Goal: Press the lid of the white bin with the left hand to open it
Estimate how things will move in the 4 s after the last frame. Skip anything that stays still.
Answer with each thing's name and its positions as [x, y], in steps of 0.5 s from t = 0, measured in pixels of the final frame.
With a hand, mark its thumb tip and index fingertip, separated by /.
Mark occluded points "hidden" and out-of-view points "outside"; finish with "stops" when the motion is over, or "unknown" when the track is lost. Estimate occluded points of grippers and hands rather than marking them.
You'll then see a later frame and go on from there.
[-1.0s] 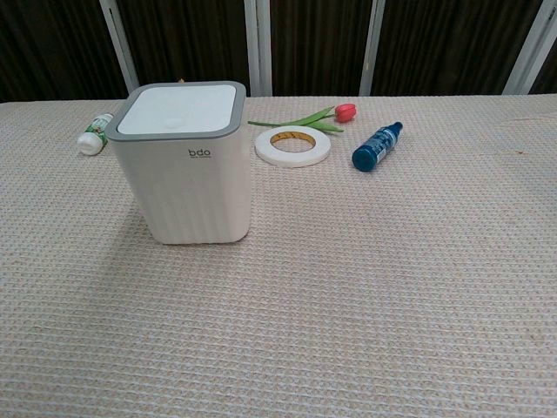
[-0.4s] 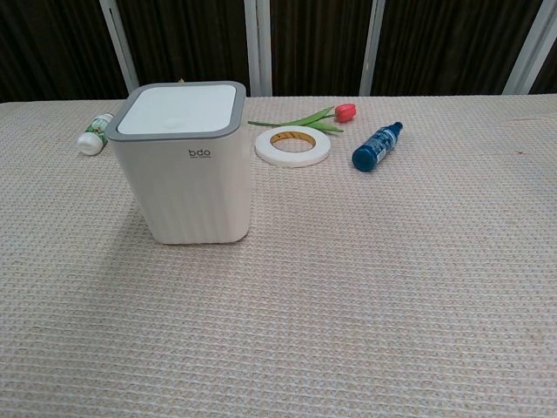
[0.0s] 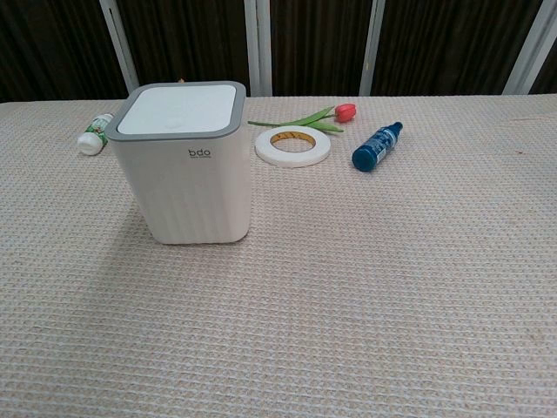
white bin lid: [179, 109] [179, 109] [179, 109] [179, 109] [179, 109] [181, 110] [181, 90] [182, 59] [182, 59]
left robot hand: outside outside outside [63, 112]/[131, 83] [89, 129]/[151, 103] [116, 147]/[171, 120] [95, 117]/[145, 76] [60, 64]/[104, 4] outside

